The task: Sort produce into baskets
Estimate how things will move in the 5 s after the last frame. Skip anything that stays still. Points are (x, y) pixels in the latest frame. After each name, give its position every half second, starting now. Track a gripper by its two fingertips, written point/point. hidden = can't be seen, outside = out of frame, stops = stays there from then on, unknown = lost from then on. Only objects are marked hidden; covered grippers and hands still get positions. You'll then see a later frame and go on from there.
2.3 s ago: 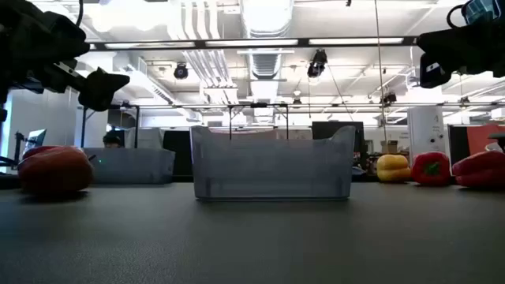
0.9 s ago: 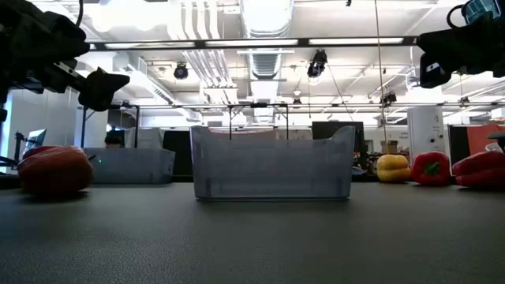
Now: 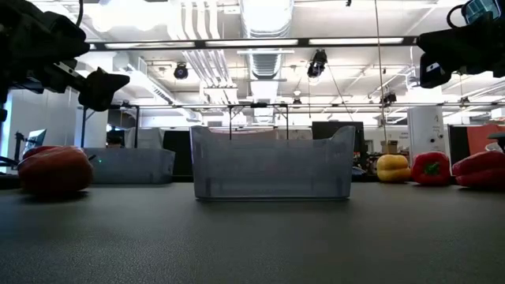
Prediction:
red bell pepper: (43, 164) (43, 164) (43, 164) (43, 164) (43, 164) (43, 164) (43, 164) (43, 164) (59, 150) (86, 126) (113, 103)
left gripper: (129, 78)/(90, 47) (129, 78)/(90, 47) (133, 76)/(98, 43) (140, 41)/(104, 19) (143, 30)/(116, 16) (122, 103)/(136, 88) (89, 124)/(83, 118) (78, 146)/(55, 140) (87, 144)/(64, 137) (106, 126)/(83, 118) (125, 109)/(102, 100)

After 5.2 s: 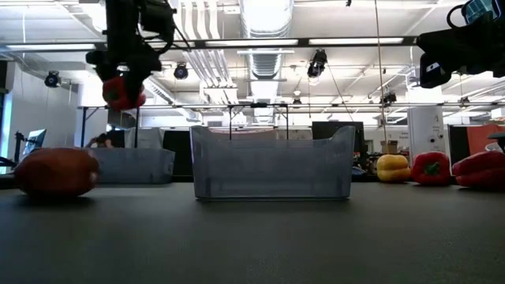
red bell pepper: (124, 93) (123, 129) (122, 157) (123, 157) (123, 158) (122, 161) (122, 166) stops
left gripper: (133, 103)/(110, 93) (131, 136)/(111, 128) (131, 162)/(112, 155) (132, 162)/(111, 155) (134, 162)/(111, 155) (132, 158)/(108, 151) (129, 152)/(105, 146) (106, 111)/(92, 101) (32, 65)/(24, 51) outside outside

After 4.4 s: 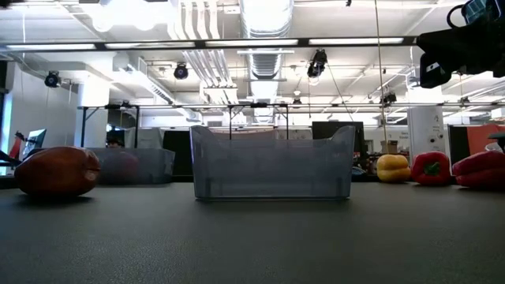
red bell pepper: hidden hidden hidden hidden hidden hidden (165, 86) (147, 126) (146, 149) (147, 149) (148, 155)
left gripper: outside outside outside outside outside outside (168, 96)/(151, 82) (153, 132)/(133, 123) (152, 151)/(132, 146) (158, 151)/(135, 147) (162, 157)/(133, 154)

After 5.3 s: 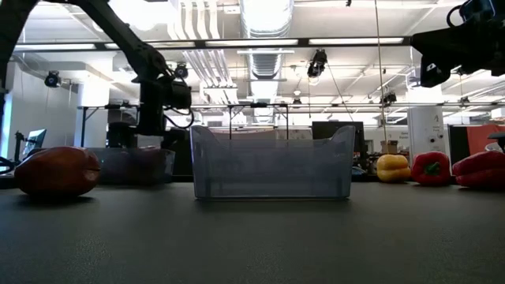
red bell pepper with green stem: (431, 169) (431, 169) (431, 169) (431, 169) (431, 169) (431, 169) (430, 169) (428, 169) (365, 149) (302, 156) (275, 168)
left gripper: (163, 167)/(128, 163) (155, 156)/(118, 151) (192, 119)/(176, 104) (228, 81)/(233, 56) (241, 60)/(251, 29) (235, 66)/(243, 35) (230, 77)/(240, 49) (228, 85)/(241, 61) (225, 88)/(237, 65) (212, 90)/(223, 62) (189, 99)/(196, 62)
right gripper: (410, 39)/(423, 63) (406, 28)/(425, 55) (394, 44)/(410, 60) (383, 61)/(396, 65) (398, 88)/(414, 89) (408, 123)/(442, 121) (407, 149)/(448, 146) (407, 168)/(446, 168) (352, 144)/(379, 150) (287, 155)/(316, 159) (254, 164)/(293, 169)

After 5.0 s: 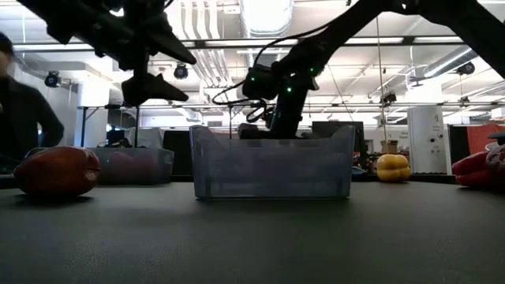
red bell pepper with green stem: (275, 168) (272, 169) (272, 169) (272, 169) (272, 169) (248, 151) (189, 108) (136, 119) (145, 145) stops
left gripper: (189, 99)/(196, 62) (193, 103)/(207, 75) (210, 121)/(238, 99) (228, 140)/(257, 123) (246, 159)/(277, 148) (233, 151)/(265, 147) (176, 104)/(204, 105) (124, 114)/(152, 119) (133, 141)/(161, 145) stops
right gripper: (254, 164)/(293, 169) (245, 139)/(287, 140) (257, 106)/(282, 117) (284, 109)/(303, 116) (311, 111)/(324, 115) (321, 109)/(332, 113) (304, 103)/(320, 110) (276, 80)/(298, 96) (258, 48)/(281, 75) (281, 69)/(303, 85) (347, 106)/(365, 110)

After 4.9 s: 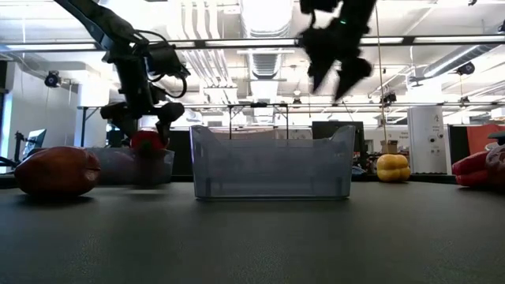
long red bell pepper: (481, 170) (481, 170) (481, 170) (481, 170) (473, 166) (404, 142) (287, 135) (266, 166) (263, 168) stops
left gripper: (135, 142)/(165, 145) (142, 127)/(171, 126) (152, 106)/(180, 100) (172, 52)/(191, 33) (169, 38)/(184, 14) (158, 50)/(171, 34) (132, 72)/(143, 53) (117, 97)/(133, 77) (158, 92)/(173, 57) (184, 47)/(189, 2) (189, 53)/(196, 8)
right gripper: (312, 93)/(334, 102) (393, 127)/(408, 133) (455, 156)/(466, 164) (470, 166)/(479, 175) (472, 167)/(483, 176) (400, 144)/(412, 152) (272, 139)/(296, 139) (251, 168)/(280, 170) (249, 169)/(278, 170) (248, 169)/(276, 170) (245, 167)/(273, 169)

